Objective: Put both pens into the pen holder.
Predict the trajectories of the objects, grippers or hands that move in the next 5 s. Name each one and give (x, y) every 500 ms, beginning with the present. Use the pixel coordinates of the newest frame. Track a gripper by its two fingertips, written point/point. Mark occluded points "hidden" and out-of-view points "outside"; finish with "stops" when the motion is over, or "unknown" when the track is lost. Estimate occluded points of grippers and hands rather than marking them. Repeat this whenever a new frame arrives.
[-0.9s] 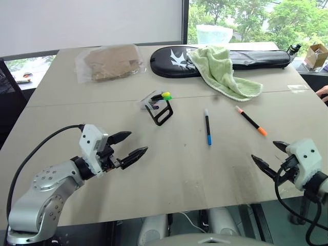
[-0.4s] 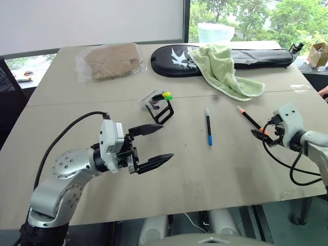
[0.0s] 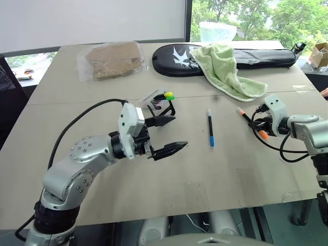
black pen with orange ends: (253, 124) (224, 111) (194, 113) (158, 87) (160, 96) (160, 99) hidden hidden hidden hidden (160, 101)
black pen with blue ends: (211, 128) (211, 128) (211, 128) (211, 128) (211, 128) (211, 128) (211, 128) (211, 128) (218, 128) (230, 128) (243, 129)
left gripper: (176, 117)/(188, 142) (196, 107)/(211, 112) (200, 90)/(202, 92) (167, 68)/(168, 70) (172, 80)/(175, 84) (173, 84)/(177, 92) (183, 95)/(192, 110) (219, 115)/(224, 122) (228, 119)/(231, 124) (230, 119)/(233, 123) (233, 118)/(236, 122)
right gripper: (248, 125)/(258, 121) (221, 113)/(224, 111) (203, 127)/(209, 119) (214, 142)/(228, 119) (216, 142)/(231, 118) (217, 141)/(232, 117) (209, 138)/(226, 121) (224, 146)/(242, 126) (230, 151)/(250, 131) (234, 154)/(255, 134) (238, 158)/(260, 138)

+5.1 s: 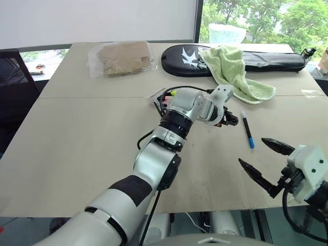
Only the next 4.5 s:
black pen with blue ends: (245, 129) (245, 129) (245, 129) (244, 129) (232, 122) (208, 107) (176, 87) (153, 76) (158, 89) (165, 103)
left gripper: (233, 118)/(237, 122) (211, 120)/(212, 132) (193, 111)/(194, 129) (176, 105)/(182, 127) (194, 97)/(206, 104) (192, 91)/(200, 93) (175, 75)/(179, 78) (161, 71)/(162, 73) (166, 79)/(167, 85) (174, 90)/(175, 103)
right gripper: (238, 158)/(261, 138) (241, 153)/(265, 135) (240, 138)/(261, 127) (241, 134)/(250, 130) (230, 126)/(235, 124) (222, 124)/(230, 118) (219, 123)/(234, 111) (214, 129)/(231, 112) (214, 133)/(231, 114) (214, 136)/(231, 116)

